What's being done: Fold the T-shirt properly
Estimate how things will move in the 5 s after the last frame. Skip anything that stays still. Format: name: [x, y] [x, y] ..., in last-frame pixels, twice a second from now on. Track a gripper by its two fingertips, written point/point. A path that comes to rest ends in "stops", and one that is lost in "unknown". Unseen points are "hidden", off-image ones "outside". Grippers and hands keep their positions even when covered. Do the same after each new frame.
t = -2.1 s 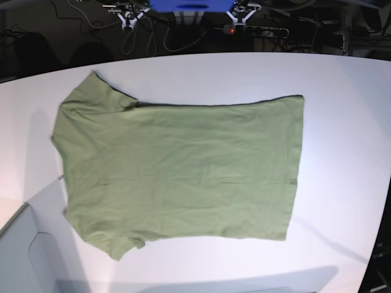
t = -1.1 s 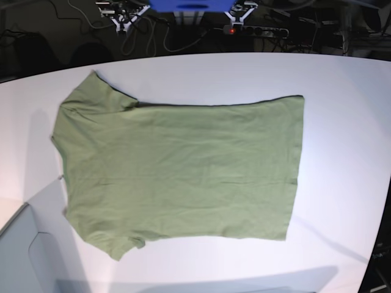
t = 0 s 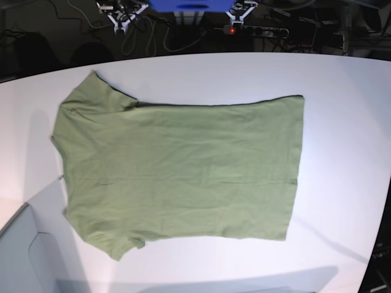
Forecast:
robot's left gripper: [233, 1]/[233, 1] outside [263, 5]/[263, 5] [298, 37]/[298, 37] [336, 77]/[318, 80] [331, 92]/[314, 97] [316, 95]/[300, 100] [314, 94]/[305, 96] [310, 94]/[309, 94] stops
robot's right gripper: [127, 13]/[126, 13] [126, 9]/[125, 9] [105, 10]/[105, 10] [88, 39]/[87, 39] [108, 50]/[88, 58] [111, 54]/[90, 61] [111, 53]/[90, 61] [111, 53]/[91, 61] [111, 66]/[90, 73] [109, 77]/[89, 82] [98, 83]/[79, 88]

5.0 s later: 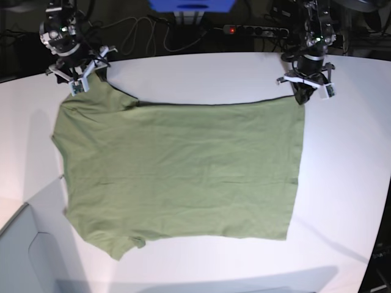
green T-shirt: [173, 168] [173, 168] [172, 167] [175, 174] [178, 180] [177, 182] [177, 183] stops
robot's left gripper: [309, 94]/[309, 94] [310, 94]/[309, 94] [310, 95]/[309, 95] [324, 109]/[323, 110] [328, 132]/[327, 132] [325, 143]/[324, 144] [324, 152]/[323, 153] [325, 164]/[324, 165] [315, 173]/[314, 173] [323, 173]/[311, 178] [335, 156]/[322, 165]
robot's right gripper: [98, 83]/[79, 88] [95, 84]/[93, 84] [80, 92]/[79, 93] [78, 114]/[77, 114] [81, 148]/[80, 149] [82, 155]/[81, 155] [83, 155]/[81, 156] [83, 156]/[82, 156] [85, 160]/[84, 160] [92, 157]/[76, 161] [80, 154]/[64, 157]

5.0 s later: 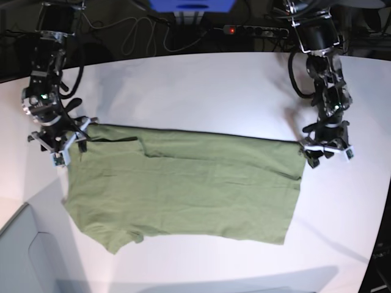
green T-shirt: [177, 185] [177, 185] [177, 185] [177, 184] [178, 182] [177, 180] [179, 182] [184, 181] stops
robot's left gripper: [335, 156]/[322, 165] [328, 149]/[316, 158] [319, 147]/[317, 148] [317, 142]/[316, 142] [317, 135]/[317, 135] [323, 148]/[323, 148] [326, 160]/[326, 160] [336, 174]/[336, 174] [327, 135]/[314, 143] [318, 128]/[305, 136] [303, 131]/[302, 132]
robot's right gripper: [80, 154]/[64, 157] [73, 151]/[56, 153] [70, 140]/[54, 141] [69, 131]/[55, 132] [69, 131]/[67, 131] [61, 144]/[59, 145] [58, 164]/[56, 165] [57, 179]/[56, 179] [64, 166]/[62, 166] [64, 160]/[63, 161] [64, 161]/[63, 162]

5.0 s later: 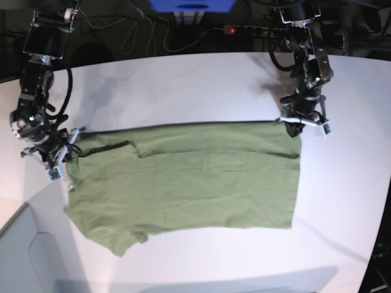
green T-shirt: [184, 179] [183, 184] [183, 195] [183, 194] [183, 192] [186, 182] [183, 158] [185, 142] [186, 130] [186, 125] [186, 124]
robot's left gripper: [303, 131]/[302, 132] [315, 145]/[314, 146] [320, 166]/[319, 167] [319, 166]/[318, 166] [317, 157]/[316, 157] [327, 147]/[326, 148] [316, 114]/[315, 115] [316, 93]/[315, 93] [318, 76]/[317, 76] [318, 70]/[317, 70] [323, 66]/[313, 70]
robot's right gripper: [64, 161]/[63, 162] [60, 165]/[59, 166] [57, 179]/[56, 180] [63, 168]/[61, 169] [61, 165]/[60, 165] [59, 157]/[58, 158] [64, 118]/[63, 118] [66, 98]/[65, 99] [64, 87]/[62, 88] [64, 86]/[62, 87] [67, 85]/[60, 88]

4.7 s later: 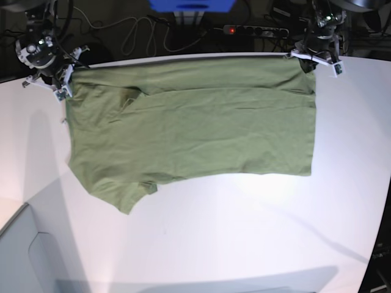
robot's left gripper: [318, 67]/[317, 68] [325, 67]/[311, 73] [356, 108]/[342, 116] [332, 159]/[319, 167] [323, 173]/[310, 179] [318, 171]/[317, 172] [315, 169]/[314, 170] [315, 170]/[314, 170] [315, 170]/[314, 170] [315, 170]/[314, 170] [316, 175]/[315, 175]
robot's right gripper: [64, 86]/[62, 87] [67, 84]/[50, 91] [57, 111]/[38, 116] [62, 108]/[44, 112] [66, 103]/[47, 107] [66, 111]/[47, 115] [62, 170]/[44, 172] [108, 214]/[92, 216] [115, 204]/[100, 205] [115, 200]/[114, 200] [105, 199]/[104, 199]

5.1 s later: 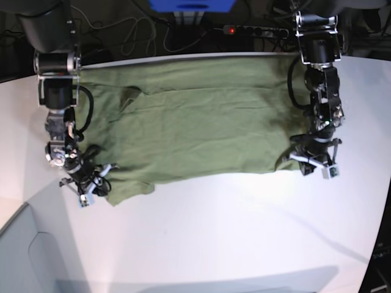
green T-shirt: [186, 123] [185, 123] [185, 123] [185, 123] [186, 123] [186, 123] [186, 122] [184, 118] [184, 116] [183, 110] [181, 106]
robot's left gripper: [316, 173]/[315, 173] [316, 172]/[315, 172] [315, 172]/[314, 172] [315, 171]/[314, 172] [315, 171]/[314, 171] [315, 169]/[314, 169] [315, 166]/[314, 167] [314, 162]/[313, 162] [321, 161]/[320, 162] [319, 153]/[318, 153] [318, 145]/[316, 146]
robot's right gripper: [100, 197]/[100, 197] [84, 198]/[83, 198] [94, 212]/[83, 215] [110, 206]/[91, 209] [101, 203]/[100, 203] [95, 204]/[95, 204] [85, 198]/[85, 198] [77, 180]/[76, 180] [77, 179]/[76, 179] [80, 170]/[79, 170] [66, 161]/[66, 161]

